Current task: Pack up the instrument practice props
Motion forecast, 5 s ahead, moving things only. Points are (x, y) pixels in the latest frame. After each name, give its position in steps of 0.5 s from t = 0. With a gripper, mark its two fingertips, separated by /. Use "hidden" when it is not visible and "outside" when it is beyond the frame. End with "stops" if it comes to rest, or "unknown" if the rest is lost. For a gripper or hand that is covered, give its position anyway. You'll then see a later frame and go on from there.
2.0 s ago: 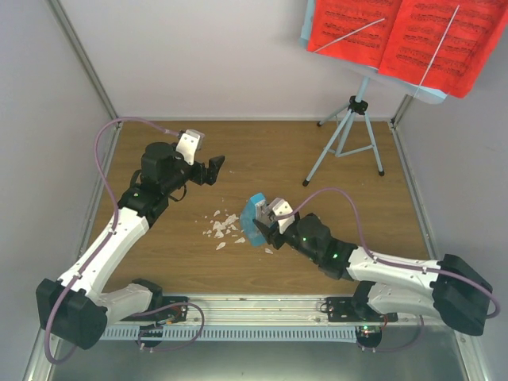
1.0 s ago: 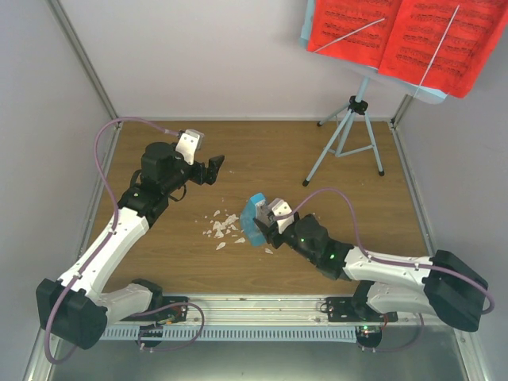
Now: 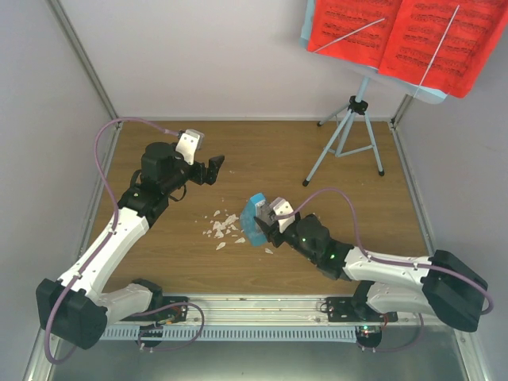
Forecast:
robot's left gripper: (196, 145)/(223, 158) (197, 145)/(224, 158) (197, 145)/(224, 158) (197, 145)/(224, 158) (197, 145)/(224, 158) (197, 145)/(224, 158) (197, 146)/(224, 158) (197, 146)/(224, 158) (197, 146)/(224, 158) (197, 146)/(223, 159) (243, 169)/(261, 193)
robot's right gripper: (256, 217)/(270, 204) (255, 216)/(269, 203) (255, 216)/(269, 203) (253, 215)/(267, 203) (251, 214)/(265, 201) (250, 213)/(265, 201) (251, 215)/(264, 202) (249, 216)/(263, 202) (250, 230)/(270, 209) (265, 224)/(290, 208) (308, 204)/(335, 205)

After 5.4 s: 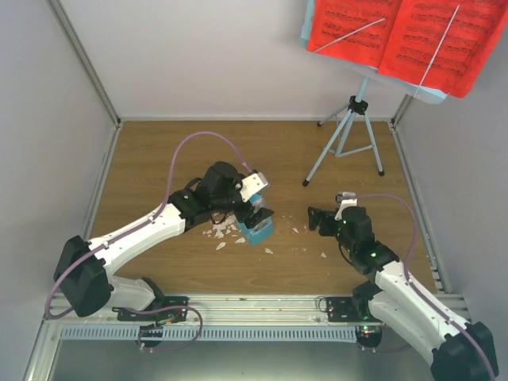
blue metronome: (255, 221) (255, 221) (255, 221) (255, 221) (257, 218) (261, 219) (261, 220) (260, 218) (260, 215) stops
robot's left gripper: (257, 187)/(272, 213) (255, 190)/(267, 208) (257, 193)/(265, 205) (254, 192)/(265, 208) (255, 190)/(266, 199) (257, 194)/(273, 202) (255, 197)/(280, 212) (235, 161)/(261, 181) (224, 159)/(251, 179) stops
robot's right gripper: (310, 208)/(336, 210) (315, 211)/(341, 213) (316, 211)/(343, 215) (316, 212)/(343, 216) (317, 214)/(343, 218) (313, 216)/(338, 220) (293, 226)/(316, 224) (265, 247)/(289, 237) (268, 237)/(294, 232) (278, 224)/(305, 221) (261, 240)/(287, 236)

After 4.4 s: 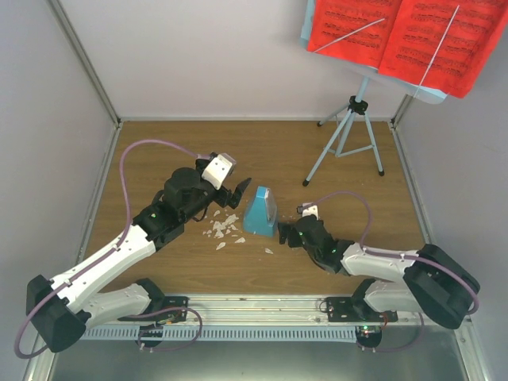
blue metronome: (260, 212) (260, 212) (260, 212) (259, 210) (257, 208) (254, 205) stops
robot's right gripper: (279, 224)/(305, 222) (263, 238)/(289, 234) (252, 237)/(279, 236) (248, 232)/(275, 232) (251, 231)/(278, 229) (250, 229)/(277, 224) (252, 227)/(274, 223) (256, 227)/(273, 224) (253, 230)/(279, 225) (253, 229)/(278, 221) (249, 225)/(274, 217)

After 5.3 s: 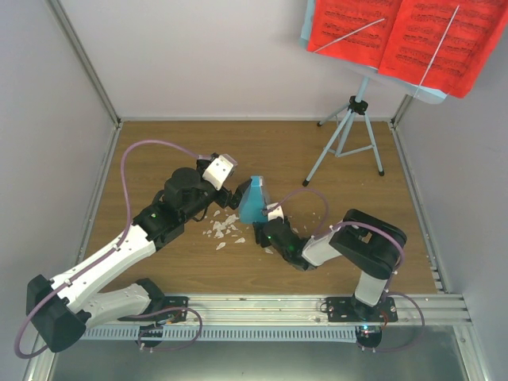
blue metronome: (254, 202) (253, 202) (252, 202) (252, 202) (246, 199) (237, 196) (237, 196) (235, 197) (225, 205) (209, 211) (196, 213)
robot's right gripper: (253, 224)/(272, 218) (254, 224)/(271, 219) (266, 232)/(291, 224) (282, 212)/(297, 211) (266, 218)/(277, 215) (243, 219)/(253, 213) (258, 205)/(270, 201) (254, 188)/(266, 185) (240, 207)/(250, 201) (217, 222)/(227, 215) (201, 227)/(212, 220)

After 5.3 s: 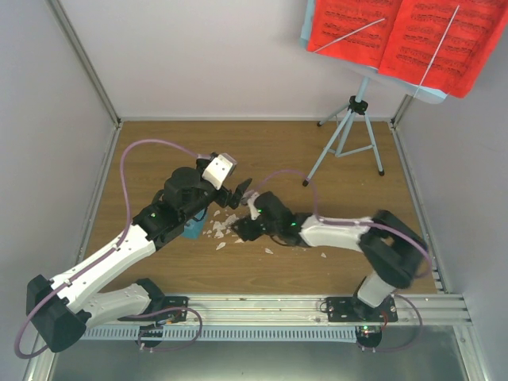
light blue tripod music stand: (373, 75) (373, 75) (373, 75) (375, 75) (374, 75) (374, 75) (368, 79) (311, 107) (294, 131) (289, 137) (287, 136)
red sheet music page: (352, 29) (352, 29) (352, 29) (355, 30) (355, 30) (355, 30) (349, 32) (282, 50) (263, 66) (257, 70) (253, 69)
red sheet music page: (443, 42) (443, 42) (443, 42) (448, 40) (446, 40) (446, 40) (442, 44) (388, 55) (386, 71) (383, 78) (376, 73)
robot's left gripper: (224, 158)/(250, 180) (221, 132)/(248, 151) (206, 136)/(235, 155) (202, 136)/(232, 154) (201, 136)/(230, 152) (197, 136)/(226, 151) stops
robot's right gripper: (232, 226)/(247, 217) (316, 166)/(336, 167) (364, 117)/(380, 120) (362, 99)/(375, 97) (361, 93)/(372, 90) (354, 83)/(359, 80) (348, 87)/(351, 85) (292, 119)/(295, 115) (278, 145)/(281, 141) (274, 153)/(282, 144) (283, 167)/(302, 152)

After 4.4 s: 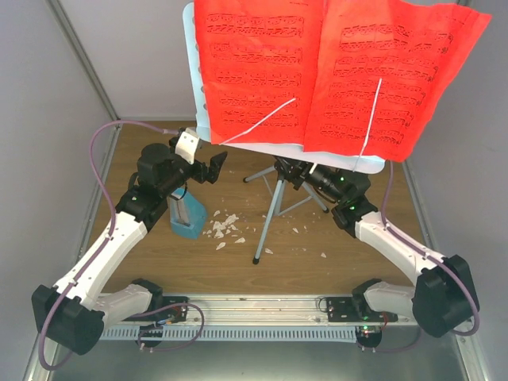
robot's left gripper: (197, 138)/(225, 153) (196, 137)/(225, 153) (185, 138)/(216, 150) (149, 133)/(185, 138) (135, 111)/(173, 126) (189, 115)/(206, 134) (196, 115)/(208, 126) (204, 119)/(213, 126) (211, 121)/(216, 127) (215, 124)/(216, 125) (216, 124)/(216, 124)
robot's right gripper: (274, 152)/(279, 147) (280, 164)/(298, 148) (310, 177)/(336, 168) (384, 157)/(414, 173) (417, 146)/(447, 143) (342, 161)/(355, 142) (331, 167)/(339, 148) (305, 167)/(311, 149) (253, 172)/(264, 155) (248, 134)/(261, 128) (252, 116)/(260, 115)

